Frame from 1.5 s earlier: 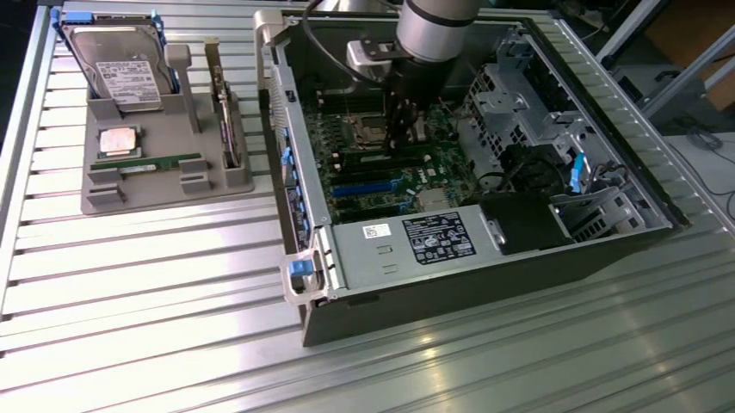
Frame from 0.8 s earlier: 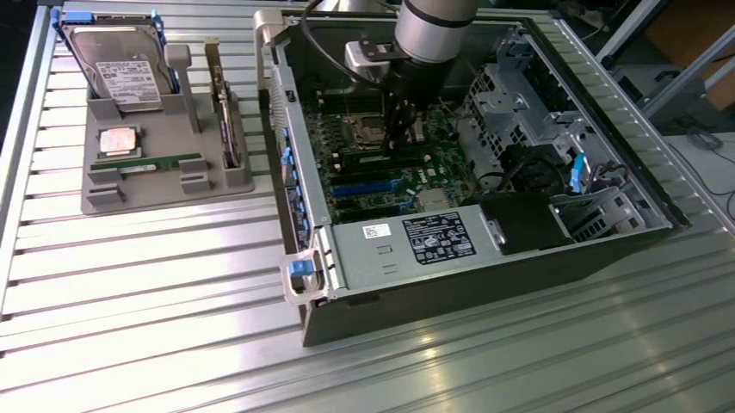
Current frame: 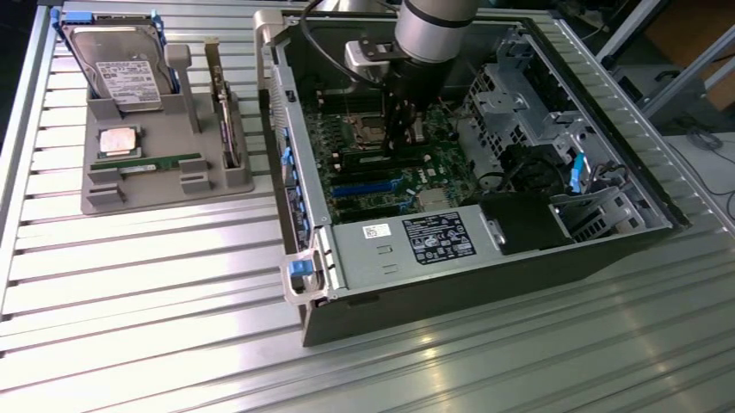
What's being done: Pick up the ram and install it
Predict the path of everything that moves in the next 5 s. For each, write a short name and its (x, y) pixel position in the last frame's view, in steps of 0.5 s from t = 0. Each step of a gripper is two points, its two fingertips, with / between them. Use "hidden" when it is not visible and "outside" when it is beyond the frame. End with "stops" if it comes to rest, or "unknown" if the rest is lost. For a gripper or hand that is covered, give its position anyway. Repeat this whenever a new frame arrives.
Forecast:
black robot gripper: (388, 155)/(387, 150) (388, 155)/(387, 151) (388, 156)/(387, 151) (388, 157)/(387, 152) (388, 157)/(387, 152) (389, 153)/(388, 148) (389, 150)/(388, 146) (391, 149)/(390, 144) (396, 141)/(395, 137) (403, 130)/(402, 125) (411, 119)/(409, 115)

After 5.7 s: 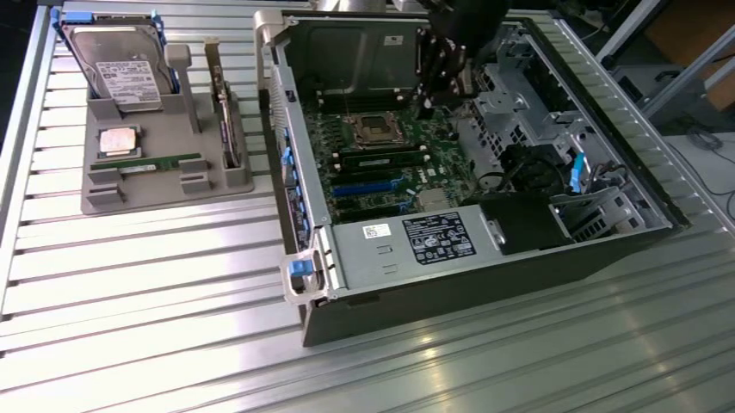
black robot gripper: (423, 119)/(421, 115) (425, 117)/(424, 112) (433, 116)/(431, 111) (443, 116)/(442, 111) (450, 113)/(449, 109) (456, 111)/(455, 106) (462, 109)/(461, 104) (463, 109)/(462, 104) (464, 109)/(463, 104) (459, 113)/(458, 108) (453, 118)/(452, 114)

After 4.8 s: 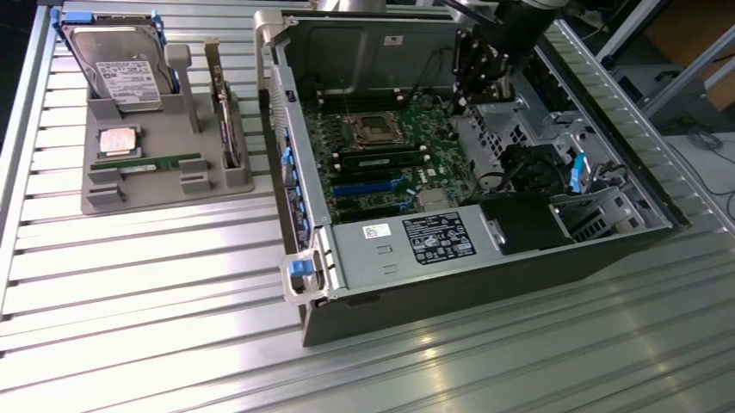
black robot gripper: (456, 116)/(455, 111) (448, 122)/(447, 117) (442, 127)/(440, 123) (437, 132)/(436, 128) (433, 138)/(432, 133) (431, 142)/(430, 137) (432, 146)/(430, 141) (431, 149)/(429, 144) stops

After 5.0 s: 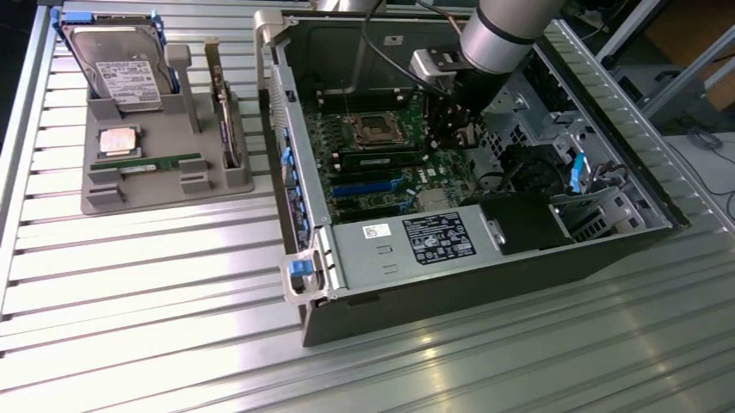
black robot gripper: (428, 154)/(427, 149) (436, 139)/(435, 135) (441, 131)/(440, 126) (435, 131)/(434, 126) (427, 131)/(426, 126) (414, 132)/(413, 127) (401, 132)/(400, 128) (388, 133)/(387, 128) (379, 133)/(378, 129) (366, 134)/(365, 130) (364, 139)/(362, 134)

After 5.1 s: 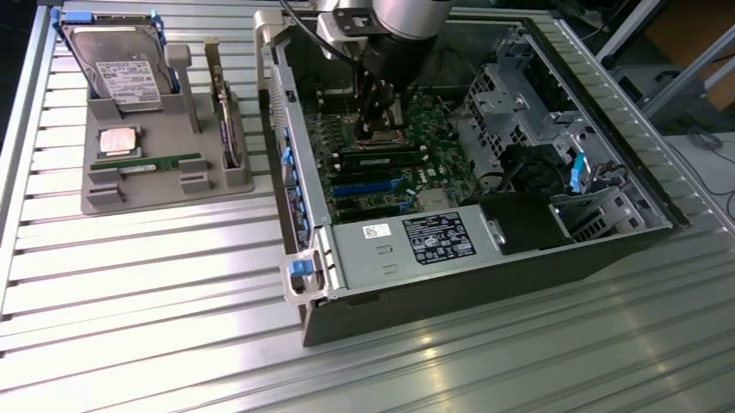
black robot gripper: (363, 140)/(362, 135) (360, 143)/(359, 139) (359, 147)/(358, 142) (358, 150)/(357, 146) (356, 154)/(355, 149) (354, 157)/(353, 153) (353, 161)/(351, 156) (355, 155)/(354, 150) (357, 149)/(356, 144) (359, 143)/(358, 138) (362, 137)/(361, 132)

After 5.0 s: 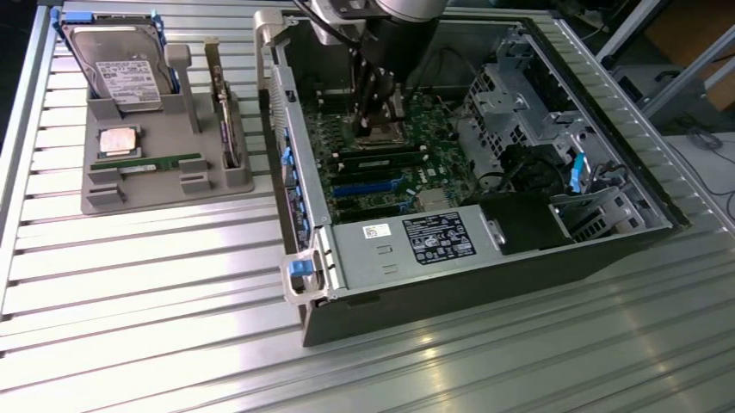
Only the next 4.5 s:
black robot gripper: (362, 137)/(361, 132) (364, 136)/(363, 131) (366, 136)/(364, 131) (369, 126)/(368, 121) (374, 108)/(373, 103) (381, 88)/(380, 83) (391, 72)/(390, 68) (407, 64)/(405, 60) (432, 67)/(431, 62) (455, 67)/(454, 62)

